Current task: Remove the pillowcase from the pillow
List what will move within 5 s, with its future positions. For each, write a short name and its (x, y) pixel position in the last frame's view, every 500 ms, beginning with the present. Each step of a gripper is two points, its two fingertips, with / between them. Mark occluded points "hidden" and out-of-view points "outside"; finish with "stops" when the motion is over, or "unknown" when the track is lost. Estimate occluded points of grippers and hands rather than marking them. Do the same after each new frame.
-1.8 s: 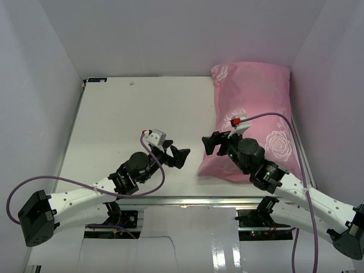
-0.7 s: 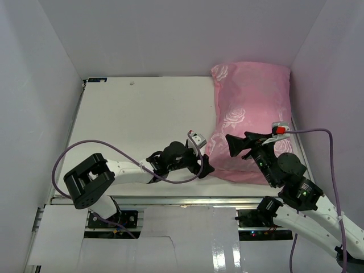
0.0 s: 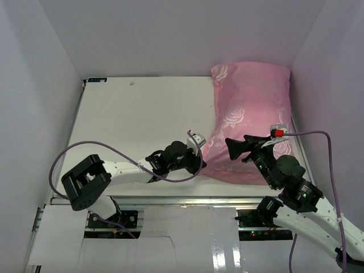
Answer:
pink pillowcase: (253, 124) (226, 123) (209, 128) (209, 128) (209, 128) (206, 127) (204, 128) (203, 129) (208, 135) (228, 147) (226, 147)
robot's left gripper: (206, 164)/(206, 164) (150, 132)/(150, 132) (157, 141)/(174, 141) (173, 170)/(189, 176) (183, 180)/(186, 181) (173, 168)/(173, 168) (165, 169)/(165, 169) (166, 170)/(166, 170) (165, 161)/(165, 161) (167, 138)/(167, 138) (156, 129)/(160, 128)
robot's right gripper: (226, 138)/(243, 135) (209, 130)/(228, 127) (222, 116)/(239, 118) (232, 126)/(249, 129) (235, 125)/(251, 130) (253, 128)/(264, 138) (258, 121)/(267, 131) (259, 126)/(261, 129) (265, 123)/(265, 123) (298, 94)/(298, 94) (259, 98)/(261, 100)

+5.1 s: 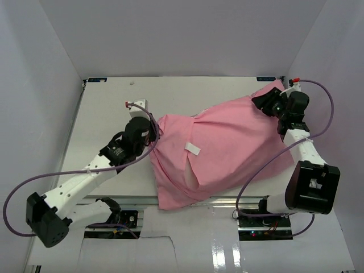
pink pillowcase: (224, 147) (226, 142) (226, 140) (223, 140) (233, 132) (234, 132) (234, 132) (235, 131) (238, 128) (236, 127) (234, 128)
white pillow: (224, 148) (226, 143) (226, 142) (223, 141) (233, 133) (234, 133) (234, 133) (236, 131) (241, 127) stops
robot's left gripper: (153, 126)/(158, 126) (160, 121)/(178, 123) (164, 158)/(177, 160) (164, 156)/(164, 156) (163, 160)/(163, 160) (164, 161)/(175, 163) (176, 159)/(177, 159) (176, 157)/(176, 157) (170, 161)/(170, 161) (174, 170)/(174, 170) (174, 171)/(174, 171)
robot's right gripper: (253, 98)/(258, 101) (226, 105)/(240, 103) (192, 147)/(204, 139) (200, 139)/(202, 139) (225, 127)/(225, 127) (218, 129)/(224, 128) (212, 134)/(222, 131) (183, 152)/(194, 144) (209, 133)/(209, 133) (191, 141)/(201, 136) (182, 161)/(196, 149)

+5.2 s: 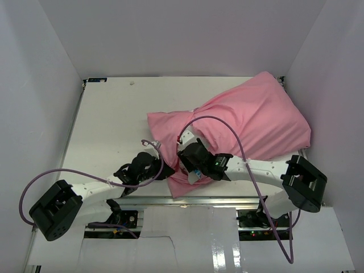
pink pillowcase: (233, 128) (237, 132) (241, 135) (241, 135) (241, 129) (245, 131) (244, 134) (241, 136) (237, 138) (236, 137) (234, 132)
white pillow: (239, 127) (242, 130) (245, 134) (244, 133) (241, 129) (242, 131) (240, 134) (236, 136) (232, 139) (230, 138) (227, 133)
robot's left gripper: (174, 171)/(174, 171) (168, 162)/(172, 162) (167, 150)/(181, 152) (175, 151)/(175, 151) (162, 133)/(162, 133) (166, 135)/(167, 135) (154, 130)/(165, 128) (156, 144)/(167, 141) (169, 155)/(181, 154) (178, 154)/(178, 154) (175, 142)/(175, 142)
robot's right gripper: (187, 160)/(197, 153) (205, 148)/(206, 148) (209, 155)/(209, 154) (210, 156)/(211, 156) (228, 152)/(228, 152) (232, 153)/(232, 153) (205, 149)/(205, 149) (178, 149)/(188, 143) (195, 145)/(207, 138) (198, 159)/(209, 153) (219, 141)/(219, 141)

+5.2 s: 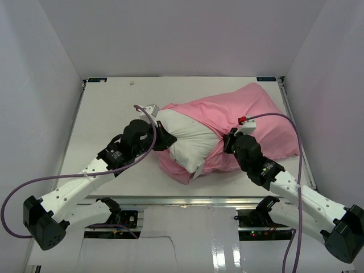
pink pillowcase: (233, 131) (228, 129) (229, 132) (228, 134) (226, 137) (227, 146) (233, 147) (238, 143) (239, 142) (239, 142) (238, 138)
white pillow: (225, 131) (219, 128) (219, 133) (218, 135) (216, 138) (212, 146) (218, 146) (224, 142) (224, 141) (224, 140) (223, 137)
robot's left gripper: (175, 137)/(175, 137) (170, 132)/(170, 132) (169, 147)/(169, 147) (171, 154)/(171, 154) (165, 144)/(165, 144) (157, 145)/(157, 145) (163, 141)/(163, 141) (167, 135)/(167, 135) stops
robot's right gripper: (225, 135)/(225, 135) (227, 138)/(229, 138) (209, 121)/(220, 117) (175, 123)/(184, 116) (190, 111)/(190, 111) (201, 111)/(208, 110) (195, 106)/(209, 100) (186, 159)/(198, 151) (183, 165)/(197, 158) (183, 171)/(196, 165) (192, 164)/(198, 162)

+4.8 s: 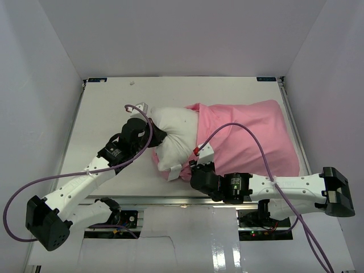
pink pillowcase: (239, 142) (238, 133) (232, 125) (232, 121) (232, 123) (230, 123) (229, 124) (224, 132) (221, 140) (224, 144) (226, 138)
white pillow: (224, 140) (221, 131) (214, 123) (213, 127) (211, 132) (209, 134) (208, 135) (200, 138) (195, 142) (201, 145) (202, 141)
robot's left gripper: (165, 133)/(165, 133) (167, 128)/(167, 128) (158, 111)/(158, 111) (159, 139)/(160, 139) (156, 124)/(170, 126) (167, 146)/(179, 148) (175, 146)/(175, 146) (166, 140)/(166, 140) (152, 137)/(152, 137) (155, 141)/(155, 141) (162, 139)/(162, 139)
robot's right gripper: (191, 167)/(198, 164) (198, 157)/(198, 157) (222, 147)/(222, 147) (228, 149)/(230, 149) (215, 140)/(232, 136) (202, 117)/(219, 110) (182, 120)/(195, 111) (190, 106)/(190, 106) (205, 102)/(207, 102) (203, 115)/(222, 108) (192, 171)/(208, 161)

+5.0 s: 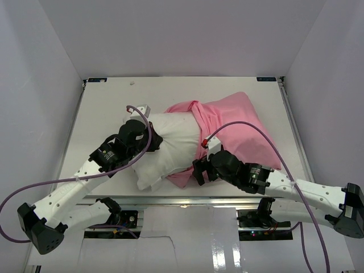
pink pillowcase: (226, 139) (227, 133) (222, 129) (222, 127) (219, 130) (219, 129) (226, 138) (229, 142) (232, 140) (229, 133) (231, 128)
white pillow: (202, 142) (203, 138) (195, 138) (195, 143) (194, 147) (193, 146) (186, 141) (187, 144) (196, 145) (196, 136) (197, 131)
robot's left gripper: (162, 138)/(162, 138) (164, 132)/(164, 132) (164, 126)/(164, 126) (167, 143)/(167, 143) (169, 154)/(169, 154) (166, 151)/(166, 151) (154, 137)/(154, 137) (146, 140)/(146, 140) (154, 138)/(154, 138) (162, 126)/(162, 126) (163, 121)/(163, 121)
robot's right gripper: (193, 172)/(209, 162) (211, 158)/(211, 158) (226, 150)/(226, 150) (224, 147)/(238, 147) (195, 115)/(211, 106) (183, 124)/(193, 117) (208, 103)/(208, 103) (211, 104)/(221, 102) (216, 112)/(231, 106) (213, 161)/(227, 156) (224, 151)/(225, 151)

